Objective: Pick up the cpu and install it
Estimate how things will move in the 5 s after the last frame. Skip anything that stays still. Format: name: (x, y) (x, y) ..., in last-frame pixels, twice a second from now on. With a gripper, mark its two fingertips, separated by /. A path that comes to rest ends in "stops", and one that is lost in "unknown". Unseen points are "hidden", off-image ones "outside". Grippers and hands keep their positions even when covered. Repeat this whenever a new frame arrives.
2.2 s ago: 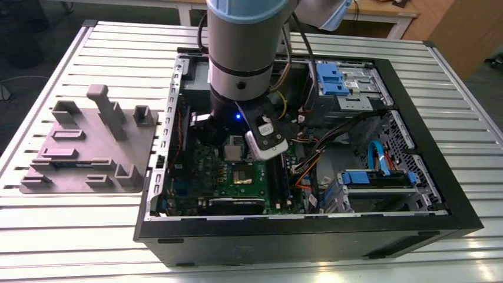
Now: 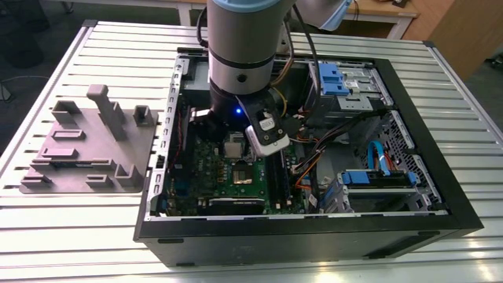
square silver CPU: (233, 150) (235, 150) (237, 149) (237, 148) (238, 148) (240, 148) (243, 148) (245, 148) (245, 148) (245, 150) (245, 153)
gripper: (247, 154)/(226, 154) (250, 154)/(230, 154) (250, 154)/(230, 154) (251, 152)/(230, 152) (251, 152)/(230, 152) (254, 152)/(233, 152) (257, 152)/(236, 152) (259, 152)/(239, 152) (260, 152)/(239, 152) (259, 154)/(239, 153) (259, 156)/(239, 156)

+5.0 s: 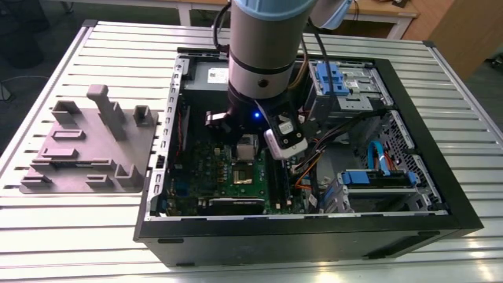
square silver CPU: (245, 153) (245, 154) (246, 156) (246, 157) (246, 158) (246, 159) (246, 161) (245, 164) stops
gripper: (259, 156)/(239, 156) (260, 159)/(239, 159) (260, 160)/(240, 160) (260, 161)/(239, 161) (260, 161)/(240, 161) (260, 162)/(240, 162) (260, 165)/(240, 165) (259, 168)/(239, 168) stops

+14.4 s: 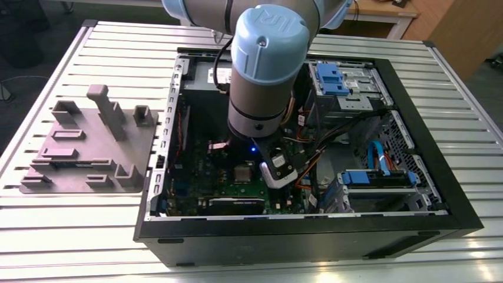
gripper: (258, 177)/(236, 177) (258, 176)/(236, 177) (258, 175)/(236, 175) (255, 173)/(239, 173) (250, 172)/(244, 172) stops

